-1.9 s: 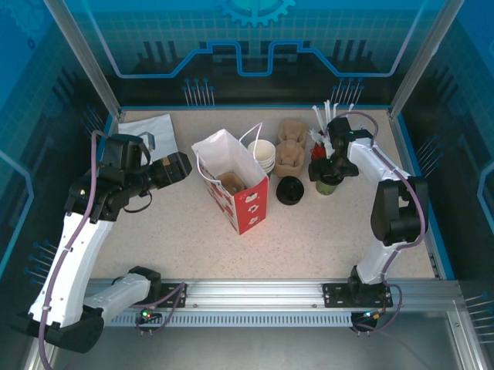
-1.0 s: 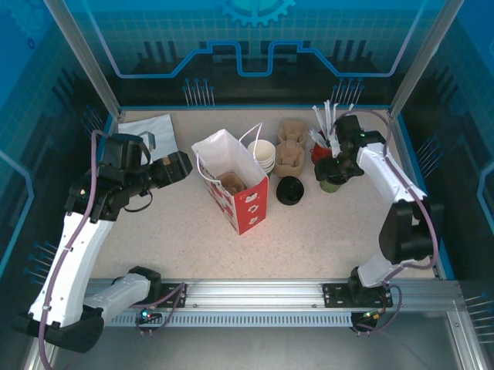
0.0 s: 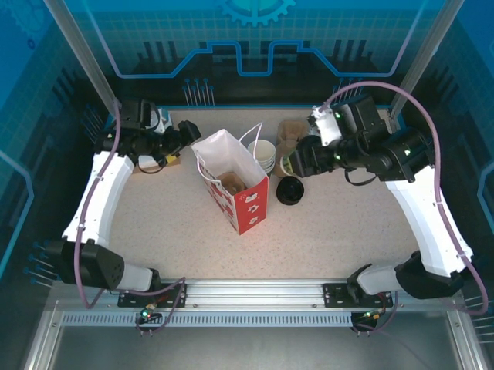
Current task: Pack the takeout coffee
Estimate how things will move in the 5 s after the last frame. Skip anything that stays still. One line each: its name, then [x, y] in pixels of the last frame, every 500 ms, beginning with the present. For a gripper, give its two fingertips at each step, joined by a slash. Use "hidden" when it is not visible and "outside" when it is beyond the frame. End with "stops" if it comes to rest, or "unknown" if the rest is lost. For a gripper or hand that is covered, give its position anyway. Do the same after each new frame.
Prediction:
green coffee cup with black lid: [302, 156] [262, 156] [244, 160] [244, 172] [247, 183] [249, 188] [250, 190] [251, 192] stops
red and white paper bag: [233, 183] [234, 182] [239, 184] [243, 187] stops
robot's left gripper: [179, 153]/[199, 137] [195, 157]/[212, 145] [208, 159]/[217, 154] [209, 166]/[217, 161] [208, 169]/[216, 164] [207, 171]/[215, 166] stops
robot's right gripper: [295, 161]/[320, 152] [250, 164]/[273, 150] [232, 166]/[256, 151] [231, 178]/[254, 162] [231, 184]/[253, 169] [235, 191]/[257, 175] [238, 193]/[259, 177] [239, 196]/[260, 180] [240, 199]/[261, 184] [241, 202]/[261, 188] [241, 205]/[261, 191]

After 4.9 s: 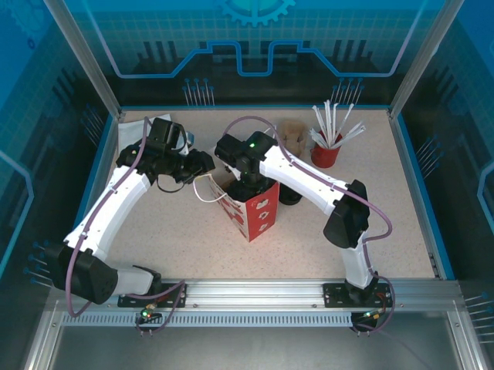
robot's right gripper: [241, 204]/[262, 190] [240, 205]/[261, 191] [244, 209]/[264, 195] [245, 211]/[265, 198] [245, 212]/[265, 199] [245, 213]/[264, 200] [245, 214]/[264, 202] [246, 214]/[264, 202] [246, 214]/[264, 202] [244, 216]/[267, 201] [240, 209]/[263, 194]

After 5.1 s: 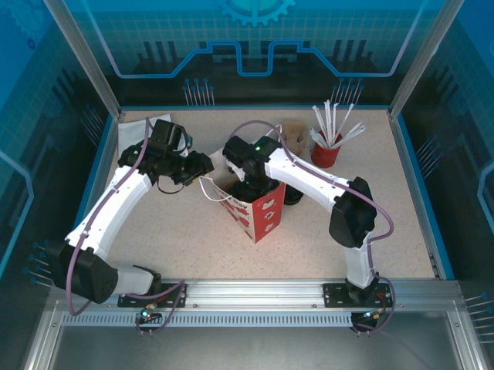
white wrapped straw: [320, 142] hidden hidden hidden hidden hidden hidden [320, 142] [320, 141] [322, 135] [327, 129]
robot's left gripper: [203, 175]/[212, 170] [203, 175]/[212, 170] [201, 177]/[214, 169] [193, 169]/[215, 157] [174, 166]/[199, 153] [168, 172]/[194, 159] stops
robot's right gripper: [239, 206]/[263, 192] [234, 192]/[259, 177] [240, 171]/[264, 157] [297, 155]/[322, 147] [320, 159]/[339, 154] [319, 147]/[331, 143] [315, 139]/[325, 134] [314, 132]/[322, 129] [317, 129]/[317, 129] [327, 121]/[327, 121] [341, 113]/[342, 113]

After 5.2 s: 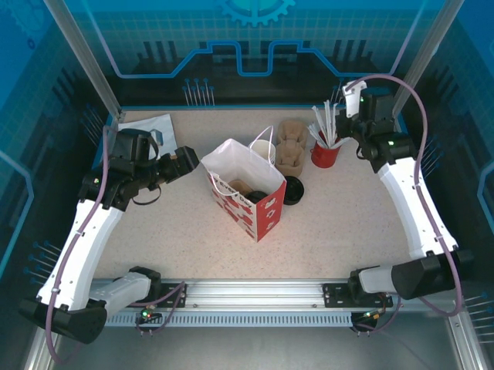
white wrapped straw: [329, 127] [331, 116] [284, 148] [249, 158] [236, 172] [242, 181] [248, 188] stops
robot's left gripper: [169, 173]/[194, 159] [171, 171]/[195, 158] [171, 171]/[196, 157] [171, 171]/[196, 158] [171, 171]/[196, 158] [171, 171]/[196, 158] [160, 167]/[184, 151] [148, 155]/[170, 143] [163, 147]/[184, 144] [168, 150]/[182, 150] [171, 152]/[179, 152]
robot's right gripper: [346, 112]/[347, 112] [348, 115]/[348, 115] [305, 145]/[305, 144] [258, 151]/[258, 151] [240, 161]/[240, 161] [241, 158]/[252, 147] [283, 154]/[309, 134] [306, 165]/[337, 149] [310, 163]/[342, 149] stops

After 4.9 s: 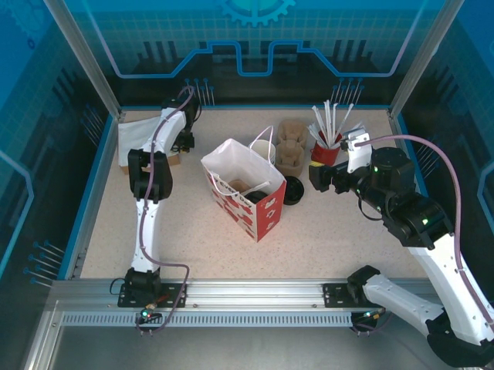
white paper napkin: [147, 140] [147, 140] [149, 137] [165, 125] [192, 110] [206, 107] [209, 113] [242, 114] [272, 116] [266, 126] [258, 134]
robot's left gripper: [171, 152]/[179, 153] [172, 147]/[176, 148] [172, 146]/[173, 146] [165, 109]/[165, 109] [182, 79]/[183, 79] [188, 73]/[189, 73] [191, 75]/[191, 75] [171, 95]/[188, 85] [215, 128]/[221, 127] [250, 130]/[254, 142] [254, 137]/[256, 140]
robot's right gripper: [314, 163]/[346, 151] [312, 164]/[344, 152] [312, 164]/[343, 152] [306, 164]/[336, 148] [278, 146]/[302, 118] [214, 111]/[237, 86] [206, 107]/[208, 106] [250, 95]/[250, 95] [269, 105]/[269, 104] [259, 114]/[259, 114] [257, 119]/[258, 115]

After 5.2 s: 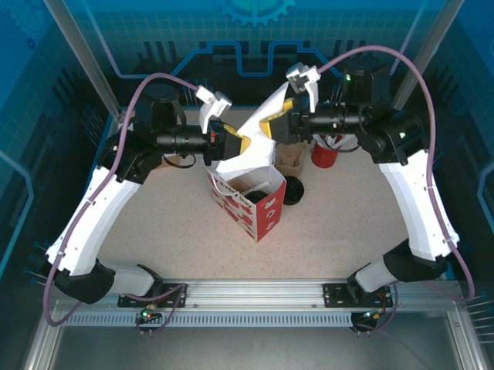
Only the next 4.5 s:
white paper napkin: [254, 136] [249, 147] [250, 150] [249, 158] [249, 171] [254, 174] [253, 173] [251, 173] [248, 171] [255, 181]
robot's left gripper: [248, 140]/[250, 142] [235, 151]/[235, 151] [242, 145]/[242, 146] [227, 151]/[227, 152] [227, 169]/[227, 169] [239, 170]/[239, 170] [243, 168]/[242, 175] [241, 137]/[242, 165] [196, 123]/[219, 149] [176, 149]/[203, 161]
robot's right gripper: [262, 125]/[267, 116] [330, 136]/[353, 123] [331, 137]/[355, 127] [330, 139]/[353, 129] [331, 140]/[354, 130] [328, 143]/[351, 134] [327, 145]/[350, 136] [304, 152]/[325, 141] [259, 164]/[273, 150] [243, 167]/[251, 157]

